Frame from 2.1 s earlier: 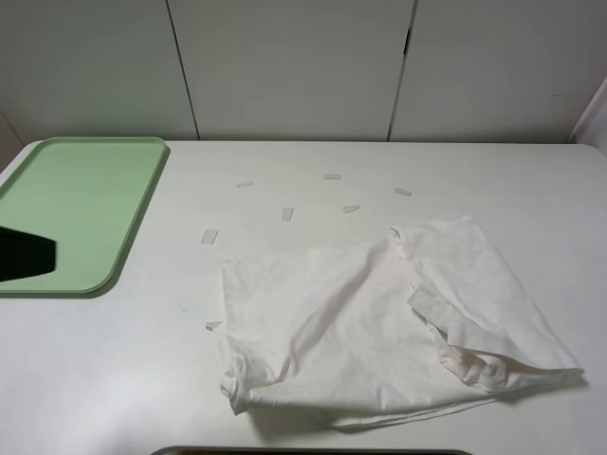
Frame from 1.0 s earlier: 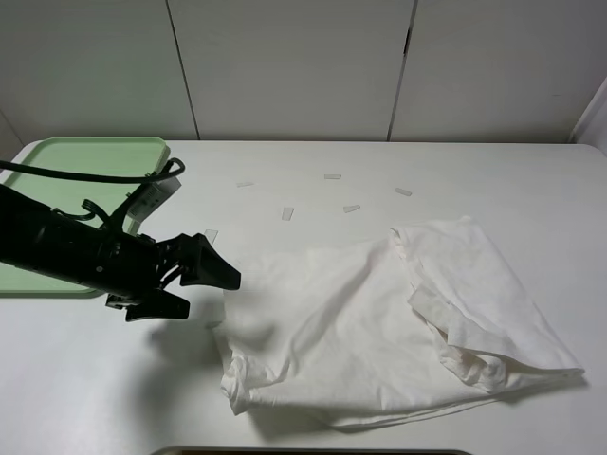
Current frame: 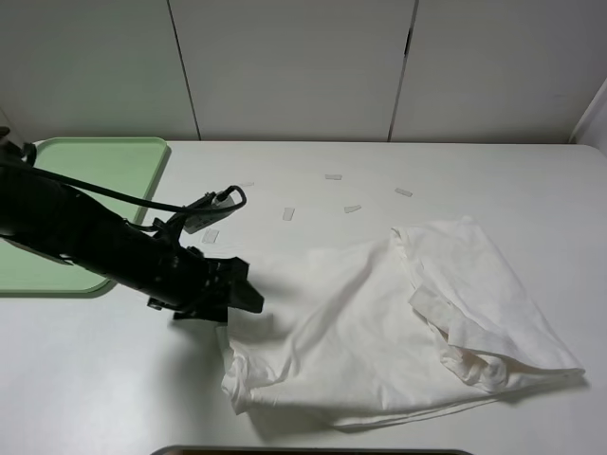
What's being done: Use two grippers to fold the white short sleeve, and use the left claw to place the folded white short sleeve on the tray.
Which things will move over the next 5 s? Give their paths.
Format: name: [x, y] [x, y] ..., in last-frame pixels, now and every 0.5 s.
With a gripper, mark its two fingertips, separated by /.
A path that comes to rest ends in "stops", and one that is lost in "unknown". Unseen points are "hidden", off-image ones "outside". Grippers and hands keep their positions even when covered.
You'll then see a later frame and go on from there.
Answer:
white short-sleeve shirt: [389, 327] [390, 327] [343, 315] [297, 303] [286, 296] [285, 290] [315, 283] [335, 290] [342, 296] [348, 293] [351, 291]
left gripper: [262, 304]/[235, 318] [282, 304]/[262, 314] [233, 277]/[221, 284] [184, 250]/[179, 254] [212, 229]/[208, 234] [260, 210]/[255, 215] [331, 201]/[327, 206] [386, 223]/[381, 227] [462, 251]/[418, 259] [476, 247]/[418, 258] [374, 194]/[337, 206]

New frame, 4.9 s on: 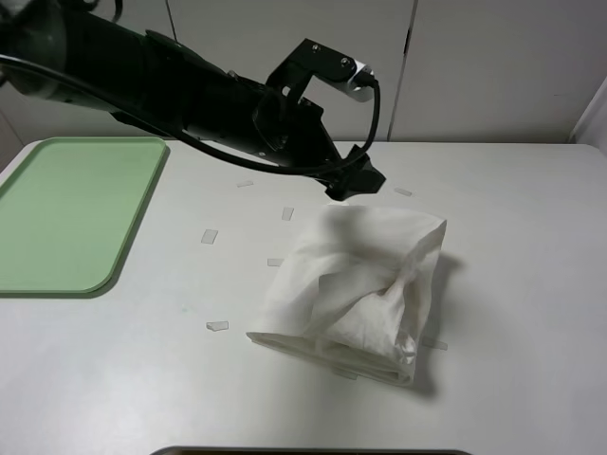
left gripper: [381, 184]/[340, 197] [335, 250]/[321, 255] [350, 309]/[341, 315] [376, 305]/[368, 311] [401, 301]/[394, 307] [418, 338]/[410, 344] [435, 375]/[425, 381] [416, 360]/[400, 367] [354, 281]/[322, 289] [306, 224]/[262, 234] [322, 251]/[280, 263]

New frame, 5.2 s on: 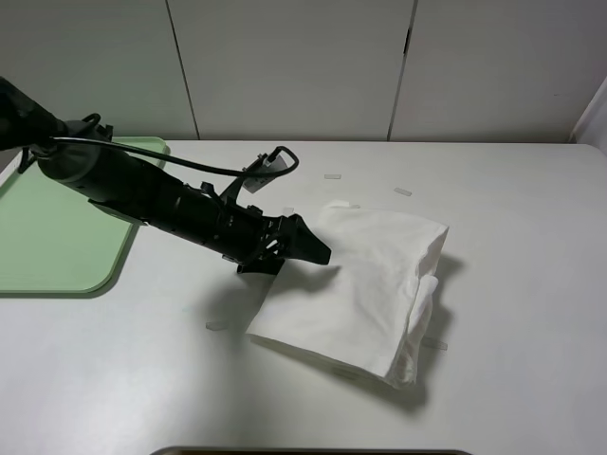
white short-sleeve shirt: [353, 292] [355, 292] [318, 272] [206, 226] [122, 209] [68, 199] [63, 200] [64, 206] stops
left gripper: [328, 258]/[286, 270] [333, 265]/[326, 270] [287, 247]/[284, 252] [190, 205]/[186, 210] [113, 193]/[109, 199] [59, 185]/[54, 191] [52, 189]/[47, 194] [53, 168]/[29, 177] outside outside outside

